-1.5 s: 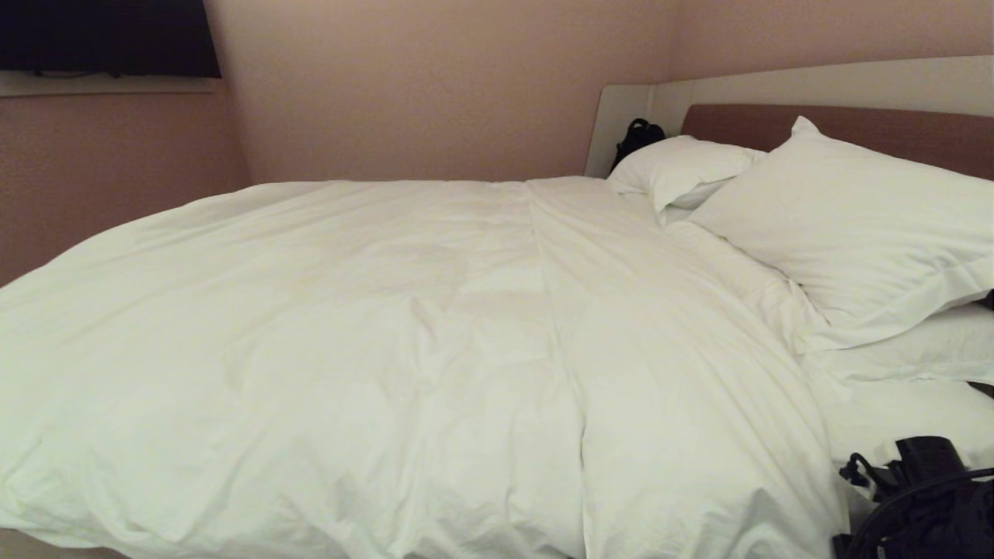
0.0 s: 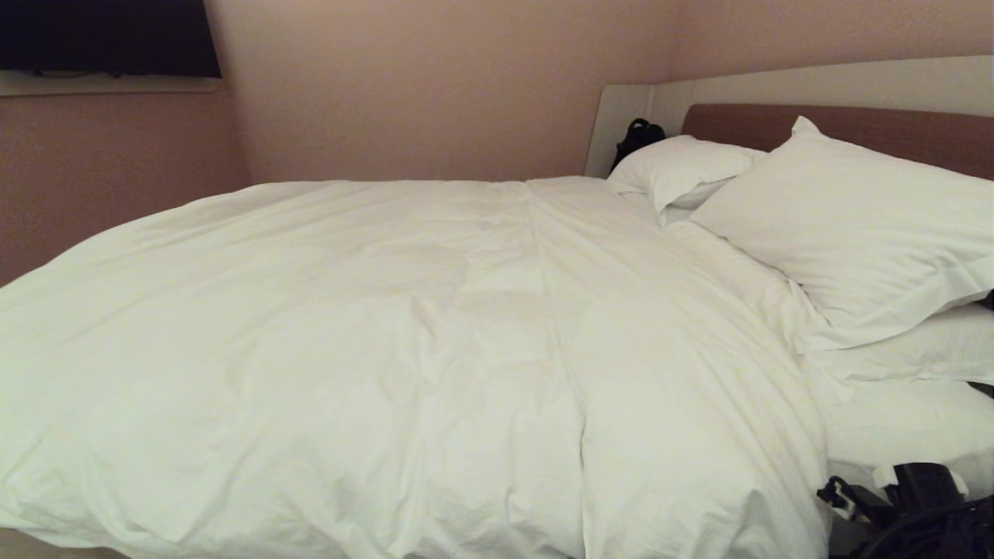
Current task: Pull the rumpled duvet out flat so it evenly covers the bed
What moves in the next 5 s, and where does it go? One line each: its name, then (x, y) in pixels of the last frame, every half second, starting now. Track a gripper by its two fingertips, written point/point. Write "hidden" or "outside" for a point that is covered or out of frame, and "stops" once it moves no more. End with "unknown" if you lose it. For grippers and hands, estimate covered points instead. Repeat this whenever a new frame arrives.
robot's right gripper: outside (842, 557)/(842, 557) (891, 497)/(891, 497) (923, 450)/(924, 450) (941, 481)/(942, 481) (937, 515)/(937, 515) (932, 533)/(932, 533) (980, 548)/(980, 547) outside outside outside

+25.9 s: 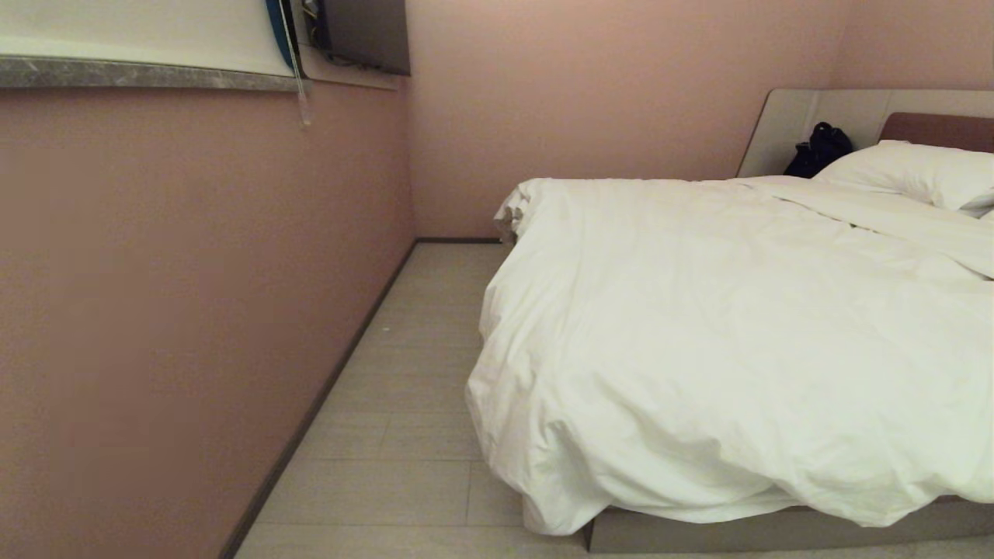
robot's right gripper: outside outside outside outside outside outside (768, 405)/(768, 405) (597, 408)/(597, 408) (571, 449)/(597, 431) (539, 467)/(589, 431) (523, 473)/(582, 434)

